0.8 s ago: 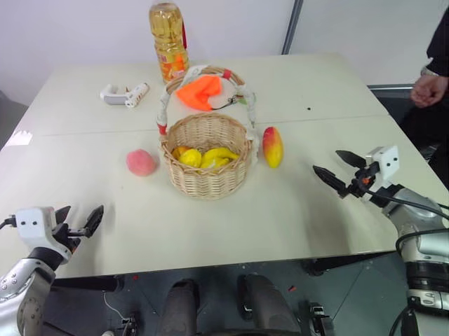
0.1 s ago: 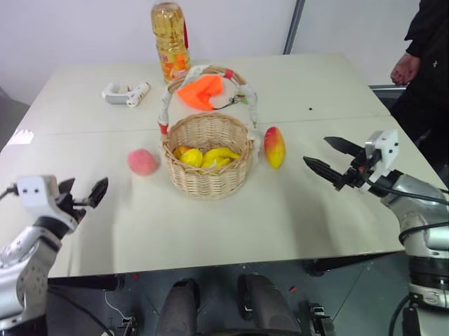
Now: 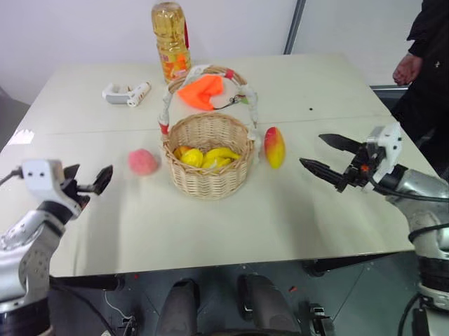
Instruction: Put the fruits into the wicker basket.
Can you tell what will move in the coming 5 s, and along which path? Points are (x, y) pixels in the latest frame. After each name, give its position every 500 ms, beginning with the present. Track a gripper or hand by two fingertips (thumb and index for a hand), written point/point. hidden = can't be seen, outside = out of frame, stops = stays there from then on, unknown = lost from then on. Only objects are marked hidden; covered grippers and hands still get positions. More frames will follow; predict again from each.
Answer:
pink peach: (142, 162) (142, 156) (143, 150) (162, 136) (189, 138) (210, 140) stops
red and yellow mango: (274, 147) (274, 147) (274, 147) (274, 147) (274, 147) (274, 147) (274, 147) (307, 137) (239, 142) (226, 144) (227, 144)
left gripper: (80, 164)/(112, 165) (97, 152)/(127, 158) (114, 140)/(142, 151) (147, 120)/(173, 136) (160, 138)/(182, 159) (168, 153)/(188, 178) (164, 154)/(184, 181) (162, 154)/(182, 180) (152, 150)/(172, 173) (153, 149)/(174, 172) (158, 150)/(179, 173)
right gripper: (300, 158)/(319, 135) (282, 166)/(297, 136) (264, 175)/(275, 137) (253, 176)/(260, 134) (267, 157)/(286, 133) (275, 139)/(301, 131) (269, 147)/(287, 139) (299, 145)/(318, 134) (233, 155)/(252, 135) (230, 147)/(246, 132) (241, 136)/(254, 127)
human hand: (394, 76)/(398, 84) outside outside outside outside outside outside outside (421, 111)/(415, 116) (423, 107)/(416, 111) (425, 102)/(419, 106)

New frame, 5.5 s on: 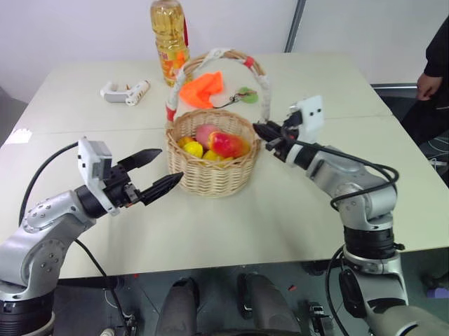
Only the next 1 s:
pink peach: (208, 136) (286, 113) (312, 111)
red and yellow mango: (229, 145) (304, 119) (328, 114)
wicker basket: (214, 138) (293, 113) (318, 111)
left gripper: (162, 150)/(184, 173) (170, 147)/(191, 170) (142, 167)/(166, 182)
right gripper: (253, 124)/(263, 122) (329, 106)/(339, 105) (340, 132)/(355, 125)

